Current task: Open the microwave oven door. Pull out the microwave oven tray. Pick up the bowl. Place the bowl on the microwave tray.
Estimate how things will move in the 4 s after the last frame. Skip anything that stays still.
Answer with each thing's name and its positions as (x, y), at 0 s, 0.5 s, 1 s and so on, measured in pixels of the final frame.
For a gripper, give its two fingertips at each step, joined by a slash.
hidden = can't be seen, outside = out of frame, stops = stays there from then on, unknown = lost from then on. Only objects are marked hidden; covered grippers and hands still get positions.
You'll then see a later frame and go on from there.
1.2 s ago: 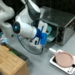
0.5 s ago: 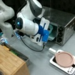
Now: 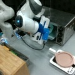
glass oven door: (39, 35) (40, 35) (40, 34) (42, 32) (43, 30) (44, 29) stops
gripper: (46, 38)/(49, 28) (47, 37)/(49, 28) (47, 36)/(50, 27) (48, 33)/(52, 24) (49, 32)/(53, 22) (51, 31)/(55, 22) (49, 31)/(55, 23) (48, 31)/(55, 24) (45, 33)/(52, 26)

